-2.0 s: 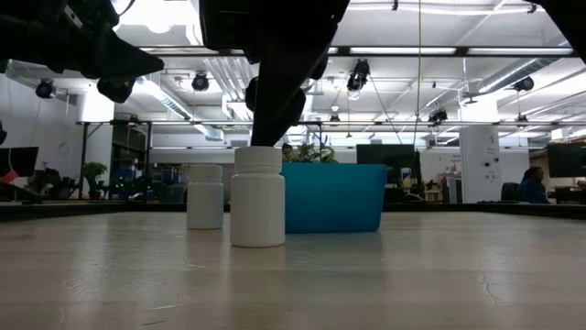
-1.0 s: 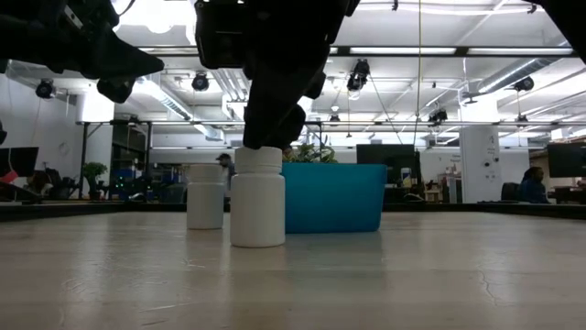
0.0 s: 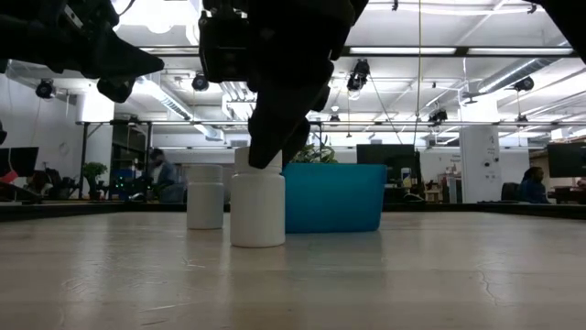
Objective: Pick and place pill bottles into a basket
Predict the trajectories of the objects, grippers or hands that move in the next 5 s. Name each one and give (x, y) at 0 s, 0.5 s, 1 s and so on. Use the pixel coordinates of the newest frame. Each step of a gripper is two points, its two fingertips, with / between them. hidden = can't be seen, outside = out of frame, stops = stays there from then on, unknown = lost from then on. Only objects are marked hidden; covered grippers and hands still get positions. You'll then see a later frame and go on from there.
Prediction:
white pill bottle: (257, 197) (257, 192) (249, 170) (246, 145) (268, 112) (286, 42) (317, 42) (352, 64) (353, 86) (350, 112) (351, 119)
robot's left gripper: (161, 67)/(161, 67) (161, 68)/(161, 68) (161, 67)/(161, 67) (161, 67)/(161, 67) (158, 61)/(158, 61) (150, 58)/(150, 58) stops
robot's right gripper: (258, 166)/(258, 190) (253, 169)/(253, 184) (253, 166)/(252, 178) (230, 106)/(230, 121) (279, 96)/(274, 104) (283, 31)/(282, 40) (312, 4)/(311, 16) (349, 44)/(347, 57) (352, 69)/(349, 81) (348, 94)/(344, 104) (347, 100)/(343, 110)

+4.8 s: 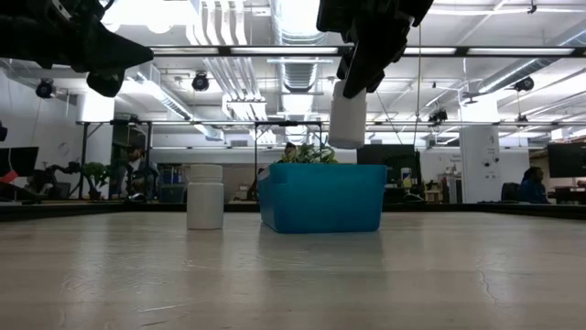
white pill bottle: (348, 115) (355, 126) (351, 150) (354, 170) (349, 180) (349, 184) hidden hidden hidden hidden hidden
robot's right gripper: (346, 97)/(342, 107) (353, 111)/(348, 119) (347, 133)/(342, 140) (352, 156)/(346, 162) (343, 168)/(339, 171) (348, 168)/(342, 173) (354, 177)/(348, 182) (352, 182)/(347, 186) stops

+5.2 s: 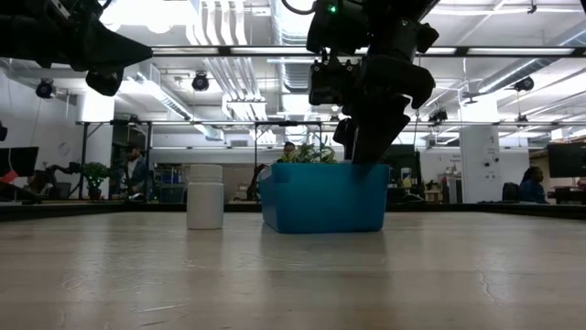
robot's right gripper: (353, 181)/(346, 187) (352, 179)/(346, 186) (356, 176)/(348, 187) (351, 169)/(344, 179) (352, 166)/(345, 176) (341, 144)/(335, 158) (327, 53)/(321, 76) outside/(360, 1) outside/(399, 19) (424, 46)/(417, 69) (441, 45)/(441, 45)

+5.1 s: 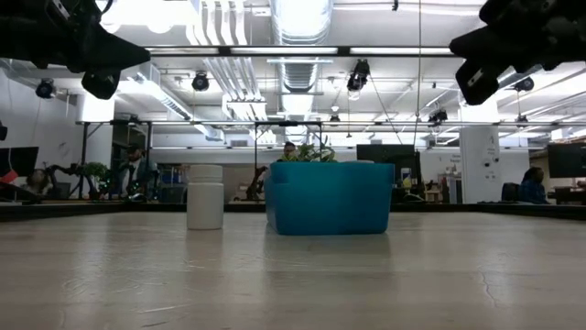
robot's left gripper: (147, 58)/(147, 58) (146, 57)/(146, 57) (152, 17)/(152, 17) outside (185, 4)/outside (196, 39)/(191, 12) (201, 71)/(196, 50) (209, 89)/(205, 71) (211, 126)/(204, 110) (222, 134)/(215, 115) (228, 138)/(223, 119)
robot's right gripper: (449, 47)/(449, 47) (461, 47)/(461, 47) (461, 52)/(461, 52) stops

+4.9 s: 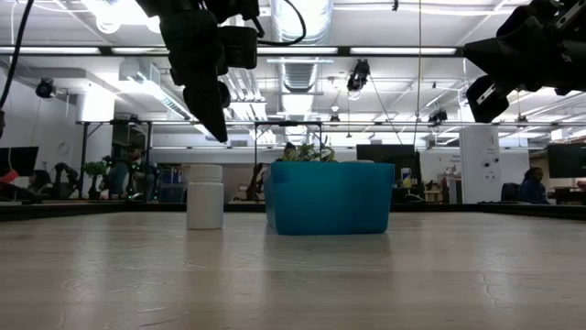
white pill bottle: (205, 197) (205, 197) (205, 197) (205, 197) (205, 197) (205, 197) (205, 197) (205, 197) (205, 196) (211, 185) (235, 141)
robot's left gripper: (228, 137)/(223, 119) (224, 160)/(219, 145) (222, 170)/(216, 155) (222, 171)/(216, 157) (223, 181)/(219, 170) (224, 188)/(222, 174) (220, 191)/(216, 178) (217, 193)/(212, 181) (216, 191)/(213, 183) (222, 185)/(219, 178) (235, 144)/(232, 135)

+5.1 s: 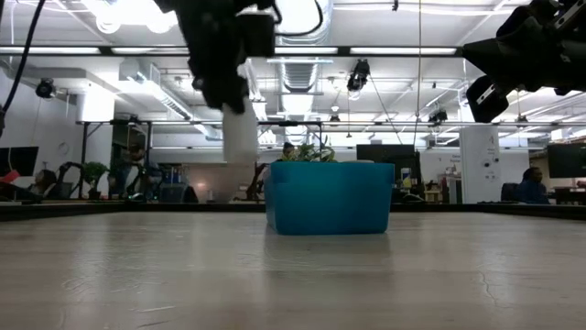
white pill bottle: (240, 132) (270, 101) (294, 94) (304, 112) (306, 114) (307, 116) (309, 105) (309, 96) (302, 105) (303, 109) (306, 111)
robot's left gripper: (245, 127)/(242, 117) (278, 87)/(276, 72) (292, 86)/(289, 67) (302, 108)/(300, 91) (308, 104)/(306, 87) (310, 107)/(310, 93) (305, 97)/(304, 85) (307, 89)/(306, 77) (307, 98)/(304, 88) (304, 100)/(300, 91) (309, 102)/(305, 93)

